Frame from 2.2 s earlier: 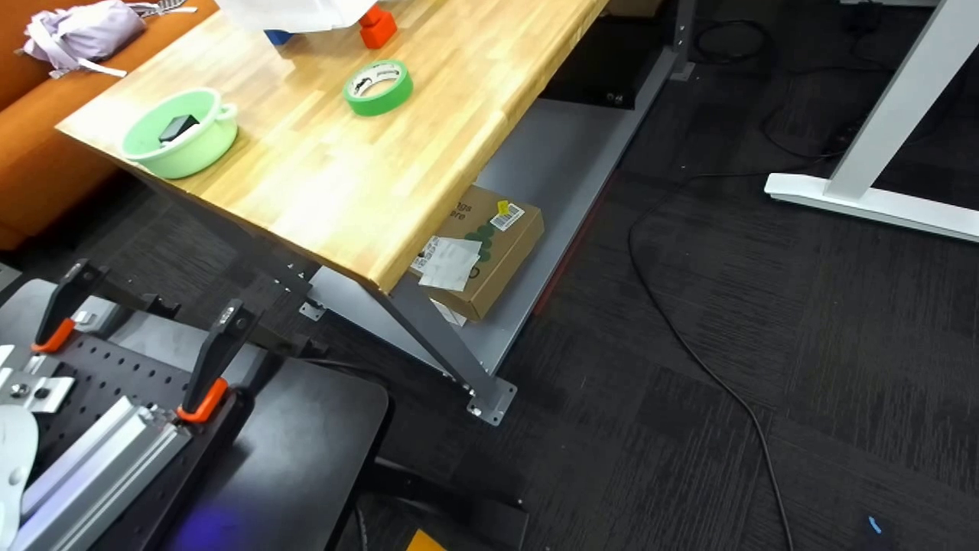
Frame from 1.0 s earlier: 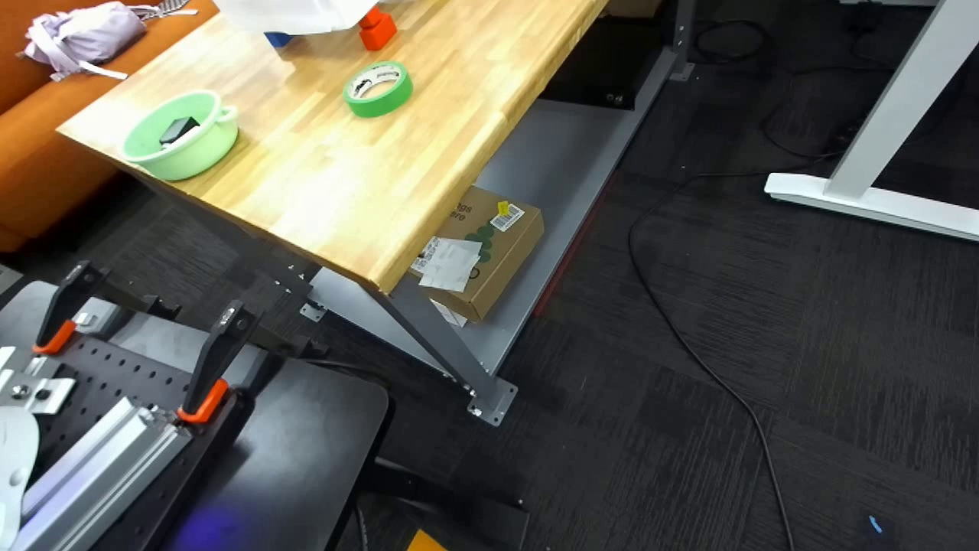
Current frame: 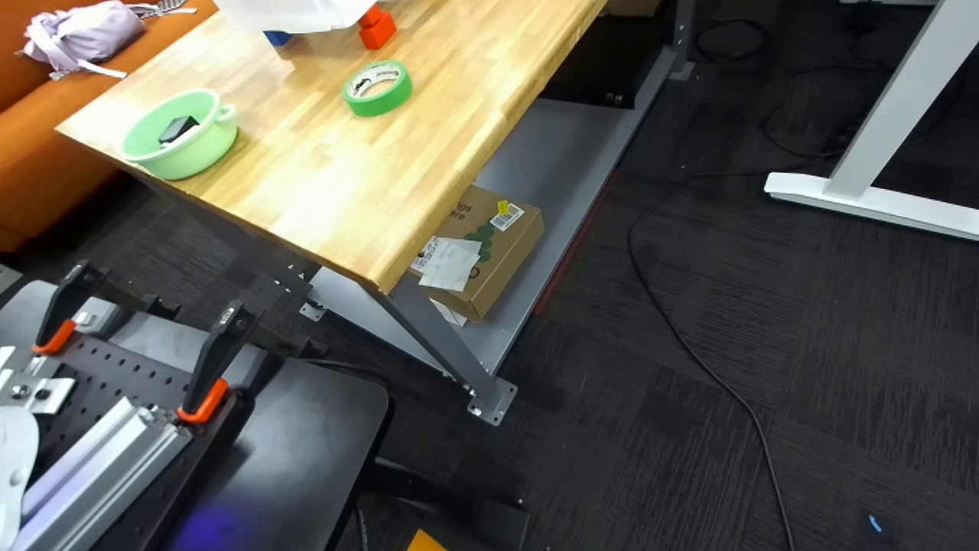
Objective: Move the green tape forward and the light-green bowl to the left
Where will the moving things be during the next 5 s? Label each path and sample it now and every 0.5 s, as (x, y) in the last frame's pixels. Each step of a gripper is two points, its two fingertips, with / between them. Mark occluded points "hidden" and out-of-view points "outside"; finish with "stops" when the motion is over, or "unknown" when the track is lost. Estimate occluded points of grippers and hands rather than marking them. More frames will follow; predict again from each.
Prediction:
black robot gripper: outside outside outside outside outside outside outside outside (306, 12)/(390, 23) (307, 36)/(388, 48) (313, 43)/(392, 55)

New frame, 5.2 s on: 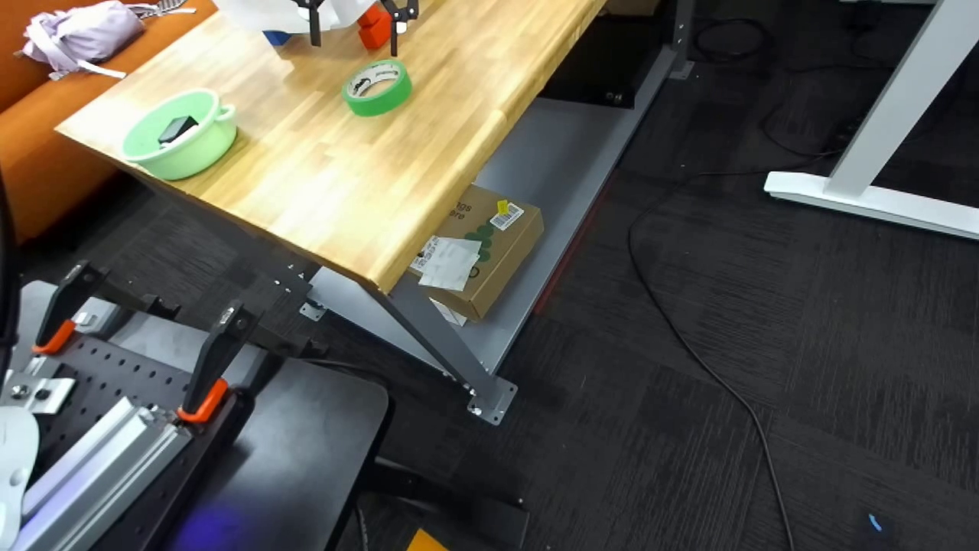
black robot gripper: (315, 44)/(395, 55) (330, 54)/(405, 60) (344, 64)/(415, 64) (362, 67)/(426, 62) (369, 84)/(430, 80) (361, 88)/(423, 83) (357, 91)/(420, 87) (359, 93)/(420, 90) (370, 93)/(413, 93) (380, 92)/(406, 95) (382, 88)/(398, 93)

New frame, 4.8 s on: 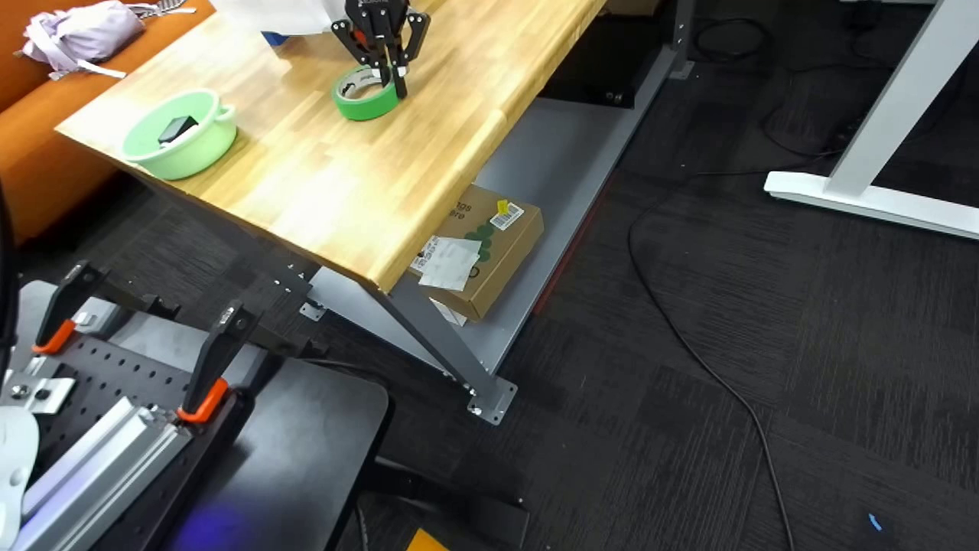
green tape roll: (367, 93) (354, 86) (341, 79) (313, 94) (288, 98) (282, 104) (289, 123) (289, 148) stops
black robot gripper: (387, 92)/(402, 96) (376, 83)/(391, 88) (364, 75)/(379, 79) (333, 89)/(349, 92) (307, 91)/(323, 94) (301, 97)/(318, 100) (309, 116)/(326, 119) (309, 144)/(328, 148) (291, 148)/(325, 149) (271, 139)/(330, 132) (251, 126)/(313, 111)

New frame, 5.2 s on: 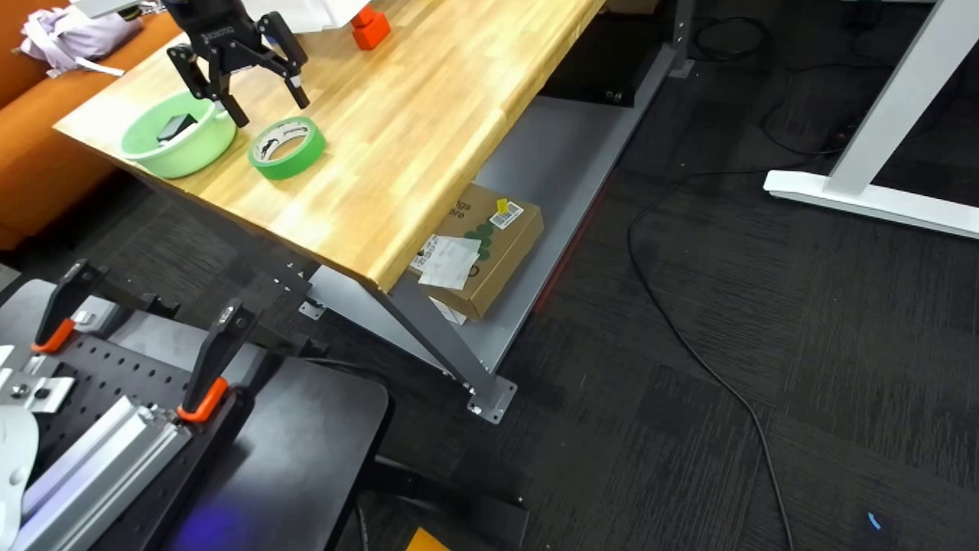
black robot gripper: (243, 124)/(304, 106) (217, 123)/(279, 96) (207, 119)/(268, 89) (198, 115)/(258, 83) (188, 112)/(248, 77) (181, 110)/(241, 77) (174, 108)/(235, 77) (173, 111)/(236, 82) (182, 113)/(244, 84) (199, 112)/(259, 83) (203, 114)/(259, 87)

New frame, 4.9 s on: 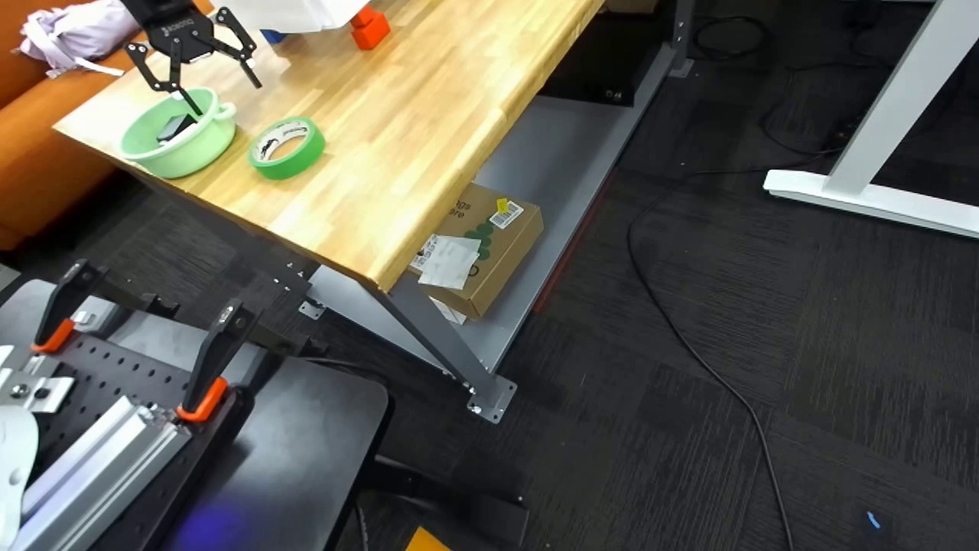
light-green bowl: (181, 135) (182, 133) (189, 129) (187, 129) (183, 130) (171, 121) (156, 109) stops
black robot gripper: (202, 115)/(260, 86) (213, 106)/(253, 99) (224, 102)/(242, 95) (221, 99)/(234, 93) (216, 97)/(227, 91) (202, 85)/(213, 79) (186, 70)/(198, 64) stops

